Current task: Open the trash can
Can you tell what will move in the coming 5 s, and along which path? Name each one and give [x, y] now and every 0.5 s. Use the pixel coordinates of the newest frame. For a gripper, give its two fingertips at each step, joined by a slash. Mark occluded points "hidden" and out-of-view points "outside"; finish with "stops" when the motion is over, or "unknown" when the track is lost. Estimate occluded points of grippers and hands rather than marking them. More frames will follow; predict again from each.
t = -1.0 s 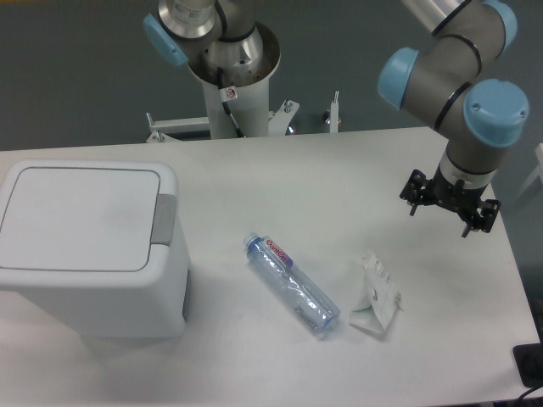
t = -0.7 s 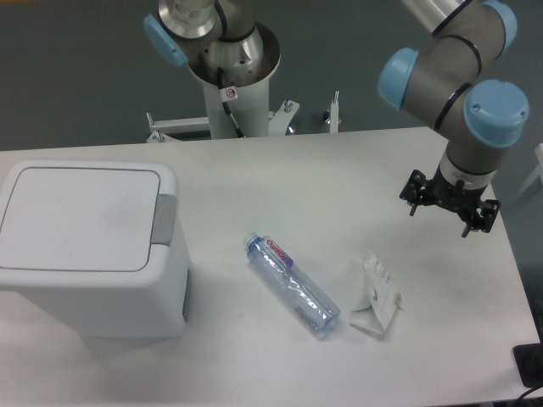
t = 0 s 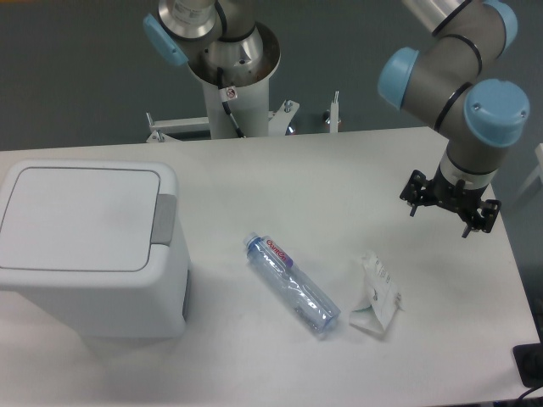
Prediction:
white trash can lid: [80, 219] [80, 219] [80, 219] [80, 219] [80, 219] [80, 219] [80, 219] [80, 219] [80, 219] [64, 211] [9, 185]
gripper: [465, 232]/[417, 213] [464, 235]/[415, 217] [461, 240]/[409, 232] [442, 253]/[388, 245] [406, 262]/[349, 255] [342, 251]/[281, 238] [273, 249]/[211, 230] [242, 235]/[182, 215] [237, 240]/[176, 222] [234, 245]/[175, 227] [234, 246]/[174, 229]

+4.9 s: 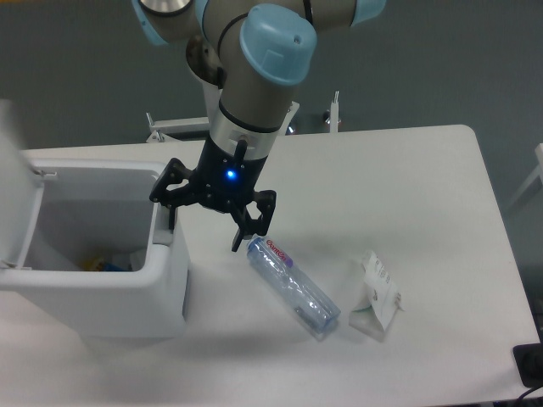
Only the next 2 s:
white trash can lid: [10, 183] [5, 192] stops
gripper: [234, 246]/[174, 229] [234, 247]/[174, 229] [273, 249]/[211, 234] [387, 255]/[329, 255] [436, 250]/[381, 245]

